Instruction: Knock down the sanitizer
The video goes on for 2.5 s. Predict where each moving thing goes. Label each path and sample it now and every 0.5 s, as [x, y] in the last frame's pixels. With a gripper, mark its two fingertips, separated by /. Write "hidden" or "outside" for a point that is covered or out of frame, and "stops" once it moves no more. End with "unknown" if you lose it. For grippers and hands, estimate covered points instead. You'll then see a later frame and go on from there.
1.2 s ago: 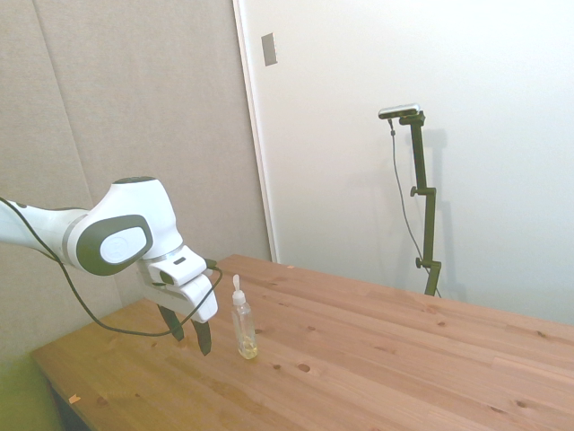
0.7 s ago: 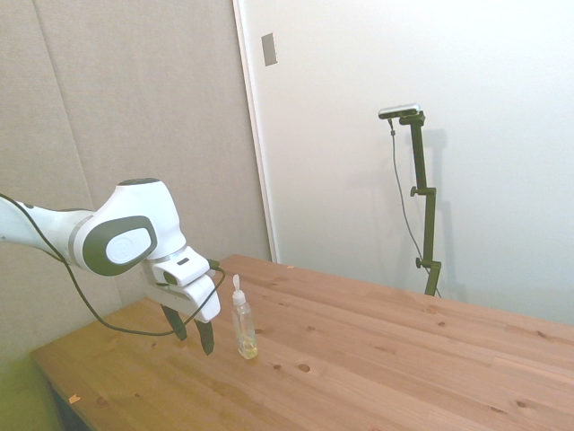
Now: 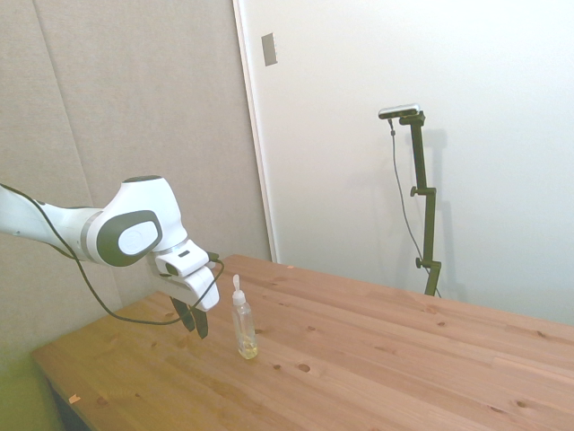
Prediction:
clear sanitizer pump bottle: [244, 325] [244, 325] [245, 325] [264, 325] [287, 328] [287, 328]
gripper: [204, 332]/[191, 325] [207, 326]/[204, 324] [222, 318]/[222, 318] [252, 313]/[252, 313] [263, 308]/[263, 308] [255, 309]/[252, 307]

